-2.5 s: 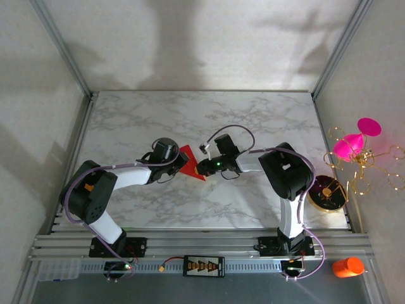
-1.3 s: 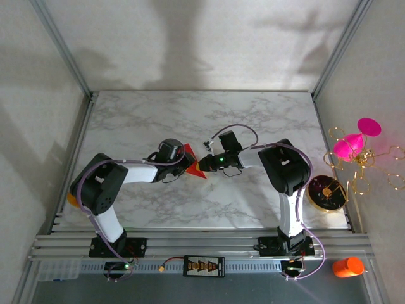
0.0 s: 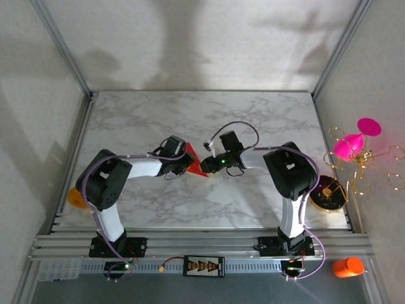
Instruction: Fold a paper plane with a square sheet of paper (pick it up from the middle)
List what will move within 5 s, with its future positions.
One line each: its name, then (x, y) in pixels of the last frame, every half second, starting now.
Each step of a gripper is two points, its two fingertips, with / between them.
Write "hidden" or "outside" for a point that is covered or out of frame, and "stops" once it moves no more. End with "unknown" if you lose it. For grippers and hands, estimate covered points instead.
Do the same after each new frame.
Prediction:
robot's left gripper: (189, 165)/(193, 161) (190, 165)/(193, 162) (190, 165)/(193, 161) (187, 159)/(191, 155) (187, 157)/(189, 155) (193, 159)/(195, 157) stops

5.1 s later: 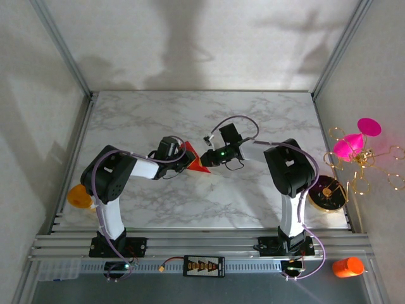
robot's right gripper: (200, 164)/(200, 164) (201, 168)/(202, 168) (202, 168)/(202, 168) (201, 168)/(201, 168) (203, 169)/(203, 169) (203, 170)/(204, 169) (207, 172)/(208, 172) (211, 171)/(211, 171) (204, 168)/(204, 168) stops

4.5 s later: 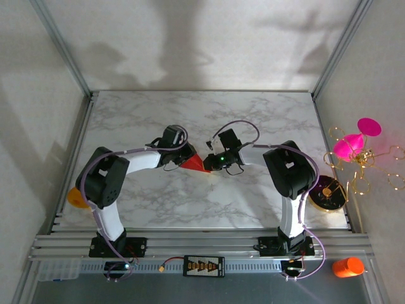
robot's left gripper: (193, 154)/(195, 153) (198, 163)/(199, 163) (198, 163)/(199, 163) (191, 157)/(193, 156) (187, 149)/(188, 148) (189, 150)/(191, 149) (183, 149)/(184, 148) (164, 135)/(166, 133) (194, 149)/(195, 148) (191, 148)/(193, 147) (191, 147)/(192, 146)
robot's right gripper: (204, 168)/(204, 168) (204, 168)/(205, 168) (205, 168)/(205, 168) (205, 169)/(205, 169) (205, 169)/(205, 169) (205, 169)/(205, 169) (205, 169)/(205, 169) (205, 168)/(205, 168) (205, 167)/(205, 168) (205, 167)/(205, 168) (198, 155)/(198, 155)

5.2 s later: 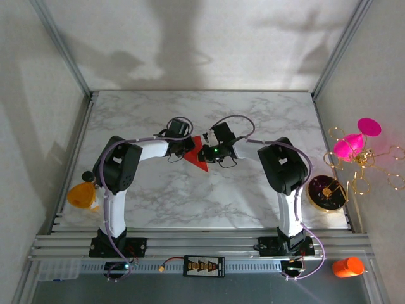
robot's left gripper: (191, 147)/(192, 146) (191, 147)/(192, 146) (191, 146)/(192, 145) (191, 146)/(192, 145) (190, 145)/(194, 143) (172, 131)/(176, 128) (172, 133)/(179, 127) (189, 149)/(193, 144) (190, 153)/(194, 149) (190, 153)/(193, 149) (185, 143)/(190, 137)
robot's right gripper: (198, 160)/(199, 160) (202, 166)/(202, 166) (210, 174)/(210, 174) (201, 158)/(201, 158) (202, 161)/(202, 161) (203, 161)/(203, 161) (202, 152)/(207, 152) (204, 152)/(207, 152) (203, 153)/(205, 153) (202, 154)/(203, 154) (203, 144)/(203, 144)

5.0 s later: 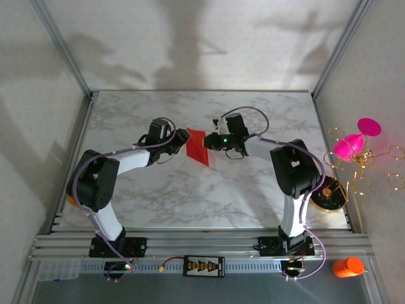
red folded paper: (197, 145) (196, 139) (197, 137) (196, 136) (185, 126) (182, 131) (182, 139) (182, 145) (182, 146) stops
robot's left gripper: (185, 143)/(190, 137) (194, 139)/(198, 131) (196, 133)/(199, 129) (196, 132)/(197, 132) (188, 120)/(189, 119) (178, 119)/(178, 119) (178, 136)/(179, 137) (182, 144)/(184, 144) (184, 145)/(189, 147) (210, 149)/(218, 149) (178, 150)/(180, 149)
robot's right gripper: (203, 144)/(203, 144) (201, 138)/(202, 138) (202, 137)/(203, 137) (207, 132)/(209, 134) (225, 125)/(236, 127) (234, 124)/(254, 126) (242, 124)/(262, 130) (247, 126)/(265, 134) (248, 127)/(264, 136) (250, 127)/(265, 137) (243, 130)/(256, 139)

